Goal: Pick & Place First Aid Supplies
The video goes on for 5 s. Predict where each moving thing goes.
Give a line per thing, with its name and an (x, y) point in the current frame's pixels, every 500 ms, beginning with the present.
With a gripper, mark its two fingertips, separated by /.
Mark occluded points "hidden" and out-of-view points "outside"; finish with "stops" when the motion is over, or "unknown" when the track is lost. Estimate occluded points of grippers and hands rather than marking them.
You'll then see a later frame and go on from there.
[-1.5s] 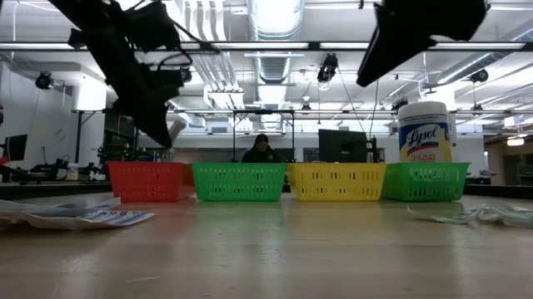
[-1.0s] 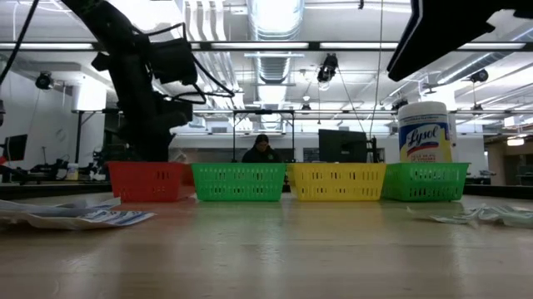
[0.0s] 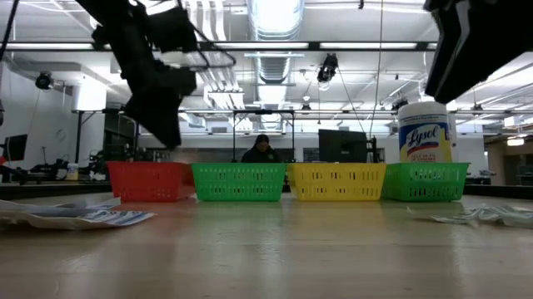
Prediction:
robot's left gripper: (174, 142)/(179, 139) (206, 84)/(205, 75) (189, 63)/(183, 52) (167, 62)/(159, 50) stops
robot's right gripper: (438, 103)/(430, 96) (439, 129)/(424, 125) (421, 129)/(407, 132) (426, 176)/(413, 177) (407, 196)/(401, 197) (412, 214)/(407, 215) (414, 224)/(413, 224) (411, 225)/(410, 224) (406, 220)/(402, 219) (408, 210)/(402, 209) (419, 211)/(410, 211)

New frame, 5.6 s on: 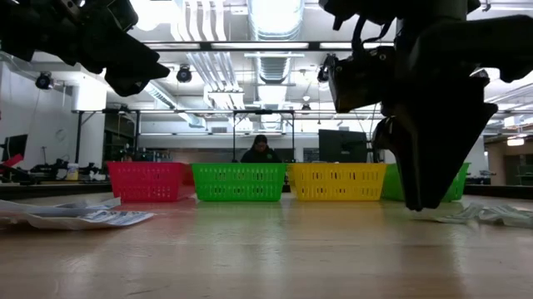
small clear packet: (445, 214) (431, 211) (417, 207) (393, 170) (298, 105) (203, 40) (204, 38) (204, 36) (203, 32) (202, 30) (204, 36)
robot's left gripper: (168, 64)/(160, 52) (168, 69)/(161, 57) (168, 72)/(161, 61) (169, 71)/(161, 60) (172, 66)/(165, 54) (185, 58)/(178, 45) (203, 47)/(197, 33) (206, 45)/(201, 31) (207, 47)/(205, 35) (207, 35)/(207, 35) (206, 39)/(206, 39)
robot's right gripper: (425, 209)/(413, 211) (420, 242)/(409, 239) (404, 234)/(402, 233) (375, 179)/(375, 179) (239, 80)/(239, 80) (195, 34)/(195, 34) (194, 27)/(194, 27) (195, 24)/(195, 24) (191, 18)/(191, 18) (189, 16)/(189, 16) (191, 24)/(191, 24)

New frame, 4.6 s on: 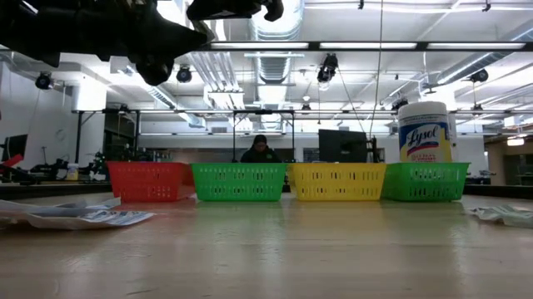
small clear packet: (202, 30) (204, 38) (203, 46) (197, 93) hidden hidden hidden hidden hidden hidden hidden
robot's left gripper: (207, 35)/(207, 34) (206, 39)/(206, 39) (206, 45)/(206, 45) (200, 87)/(200, 87) (184, 138)/(184, 138) (161, 147)/(161, 147) (159, 168)/(159, 168) (158, 177)/(158, 177) (155, 178)/(161, 177) (179, 130)/(186, 124) (183, 67)/(183, 55)
robot's right gripper: (189, 17)/(189, 17) (192, 29)/(194, 30) (187, 29)/(201, 29) (199, 24)/(216, 21) (273, 83)/(282, 78) (313, 85)/(313, 81) (324, 76)/(322, 74) (324, 76)/(322, 74) (324, 76)/(322, 74) (386, 104)/(377, 103) (437, 168)/(438, 158)

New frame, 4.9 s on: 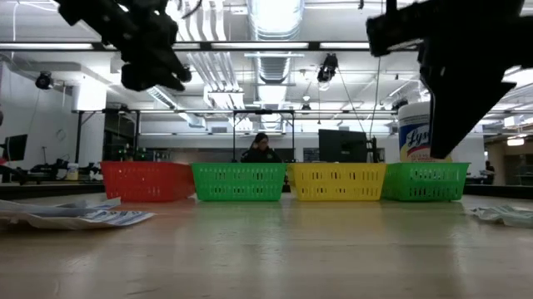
robot's left gripper: (181, 83)/(185, 72) (180, 37)/(176, 22) (169, 39)/(162, 23) stops
robot's right gripper: (436, 158)/(433, 149) (467, 192)/(467, 180) (497, 201)/(494, 187) (500, 209)/(498, 195) (490, 199)/(489, 188) (486, 211)/(484, 200) (487, 220)/(486, 212) (485, 215)/(485, 213) (487, 206)/(487, 206) (469, 203)/(469, 203) (459, 194)/(458, 191)

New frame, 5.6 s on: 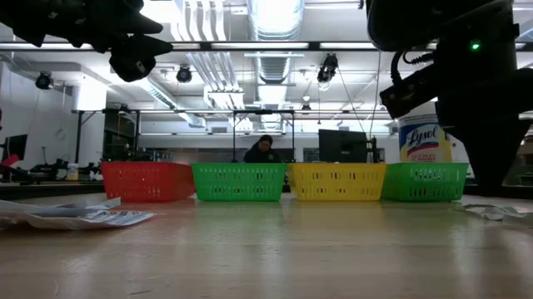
small clear packet: (489, 211) (489, 212) (489, 212) (489, 212) (496, 212) (503, 212) (506, 212) stops
robot's left gripper: (169, 41)/(162, 25) (169, 41)/(162, 25) (169, 41)/(162, 25) (169, 41)/(162, 25) (169, 41)/(162, 25) (169, 41)/(162, 25) (169, 41)/(162, 26) (169, 41)/(162, 25) (169, 41)/(162, 25) (169, 45)/(161, 29) (167, 52)/(159, 38)
robot's right gripper: (492, 197)/(489, 190) (478, 207)/(478, 199) (475, 207)/(476, 200) (468, 204)/(469, 198) (479, 210)/(480, 202) (481, 209)/(482, 204) (492, 214)/(493, 210) (492, 212)/(492, 212) (468, 206)/(468, 206) (502, 183)/(502, 183) (527, 183)/(530, 179)

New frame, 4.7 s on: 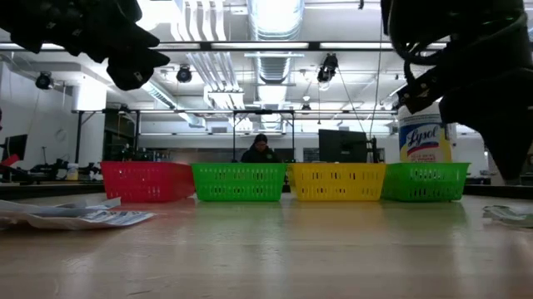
small clear packet: (508, 213) (508, 213) (509, 213) (512, 211) (517, 208) (523, 208) (501, 183) (399, 123) (291, 69) (240, 63) (221, 49)
robot's left gripper: (167, 53)/(159, 38) (167, 52)/(159, 37) (168, 48)/(160, 33) (170, 44)/(162, 29) (170, 44)/(162, 29) (170, 44)/(162, 29) (170, 44)/(162, 29) (171, 42)/(163, 26) (179, 33)/(171, 16) (190, 29)/(181, 14) (204, 39)/(196, 26)
robot's right gripper: (514, 180)/(515, 178) (518, 189)/(523, 186) (515, 200)/(525, 201) (522, 220)/outside (530, 223)/outside (531, 216)/(531, 216) (502, 190)/(502, 190) (390, 113)/(390, 113) (287, 62)/(287, 62) (239, 58)/(239, 58) (224, 35)/(224, 34)

